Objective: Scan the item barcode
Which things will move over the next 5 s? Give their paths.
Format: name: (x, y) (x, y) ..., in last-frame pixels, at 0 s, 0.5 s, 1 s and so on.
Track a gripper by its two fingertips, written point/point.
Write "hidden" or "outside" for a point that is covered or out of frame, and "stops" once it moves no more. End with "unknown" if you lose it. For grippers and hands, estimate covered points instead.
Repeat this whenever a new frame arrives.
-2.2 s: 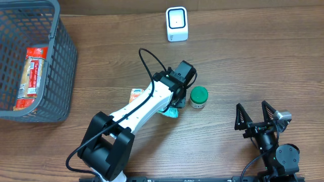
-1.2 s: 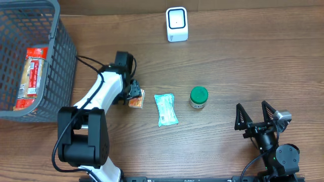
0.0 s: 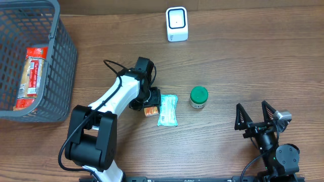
left gripper: (142, 105)/(157, 105) (139, 105)/(154, 104) (136, 106)/(151, 103) (131, 102)/(147, 99) (124, 89)/(141, 87) (93, 69)/(109, 68) (34, 46)/(51, 43) (21, 64)/(36, 60) (24, 71)/(38, 68) (27, 75)/(41, 73) (26, 81)/(41, 80)

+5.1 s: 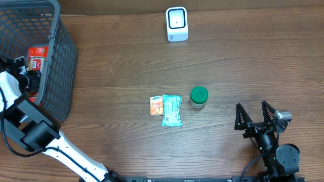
long spaghetti pack with red ends: (34, 78) (35, 76) (36, 76) (37, 76) (31, 66) (16, 41) (38, 37) (100, 68) (136, 99) (137, 102) (139, 106)
left gripper: (26, 81)/(40, 81) (29, 74)/(42, 73) (29, 72)/(42, 71) (29, 79)/(41, 78) (24, 71)/(36, 69) (10, 49)/(24, 47) (32, 45)/(47, 42) (94, 71)/(109, 71) (131, 96)/(144, 98) (131, 99)/(146, 100) (130, 101)/(151, 101)

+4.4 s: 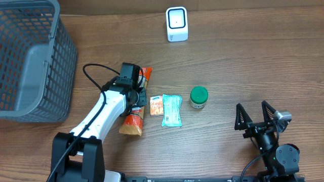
left gripper: (132, 98)/(145, 100) (130, 100)/(150, 101) (130, 89)/(150, 88) (129, 62)/(144, 60) (96, 52)/(107, 49) (87, 52)/(97, 49) stops

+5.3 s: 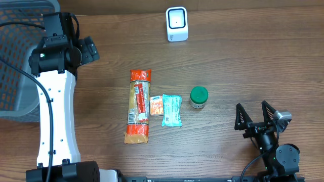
right gripper: (239, 104)/(264, 101) (239, 104)/(264, 101) (239, 104)/(264, 101) (239, 104)/(264, 101) (239, 104)/(263, 101) (238, 104)/(263, 101) (238, 102)/(262, 101) (241, 91)/(258, 98) (243, 80)/(254, 96) (233, 79)/(245, 93) (205, 84)/(225, 93)

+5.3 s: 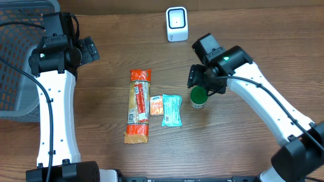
right gripper: (188, 86)/(213, 93) (183, 85)/(213, 95) (180, 92)/(211, 100) (181, 92)/(210, 100) (185, 93)/(208, 102) (189, 95)/(208, 99) (191, 98)/(211, 101) (191, 97)/(210, 102) (187, 99)/(211, 100) (186, 97)/(212, 97) (189, 91)/(214, 92)

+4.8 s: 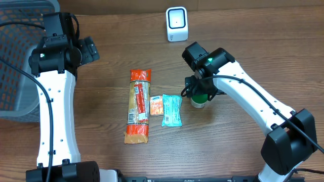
right gripper: (187, 94)/(213, 95) (191, 87)/(217, 89) (190, 91)/(215, 92) (188, 94)/(213, 95) (184, 98)/(210, 97) (183, 98)/(209, 98) (182, 98)/(208, 98) (182, 97)/(208, 96) (185, 99)/(209, 98) (188, 98)/(208, 98) (189, 98)/(208, 98)

